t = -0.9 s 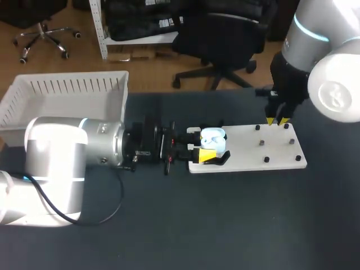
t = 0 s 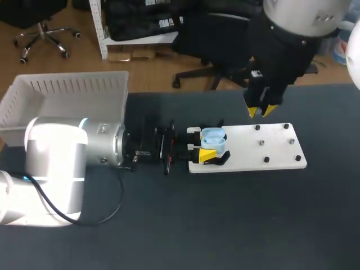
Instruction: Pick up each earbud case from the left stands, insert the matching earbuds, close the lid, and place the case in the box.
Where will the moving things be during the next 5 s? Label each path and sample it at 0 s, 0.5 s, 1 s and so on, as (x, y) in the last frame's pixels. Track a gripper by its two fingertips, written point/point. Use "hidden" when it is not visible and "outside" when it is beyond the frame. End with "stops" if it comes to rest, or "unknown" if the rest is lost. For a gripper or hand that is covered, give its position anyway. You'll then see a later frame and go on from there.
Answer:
light blue earbud: (259, 113) (237, 115) (215, 127) (209, 130) (209, 131) (209, 133) stops
robot's right gripper: (255, 114)/(263, 113) (232, 115)/(239, 113) (212, 130)/(218, 125) (204, 131)/(210, 128) (203, 133)/(210, 130) (204, 133)/(211, 130) (206, 138)/(212, 135) stops

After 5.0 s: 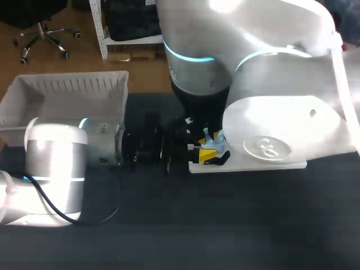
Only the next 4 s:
light blue earbud case: (213, 141) (213, 141) (213, 141) (213, 141) (213, 141) (213, 142) (213, 143) (204, 143) (168, 134)
robot's left gripper: (215, 142)/(215, 151) (215, 142)/(215, 151) (215, 143)/(215, 151) (216, 142)/(215, 151) (216, 142)/(215, 151) (216, 142)/(215, 151) (216, 142)/(215, 151) (215, 143)/(215, 151) (152, 127)/(153, 134)
robot's right gripper: (206, 140)/(212, 137) (207, 140)/(213, 137) (207, 141)/(213, 138) (199, 143)/(219, 133) (206, 123)/(247, 115) (224, 122)/(264, 119) (219, 133)/(258, 128) (226, 113)/(267, 111) (247, 107)/(289, 111)

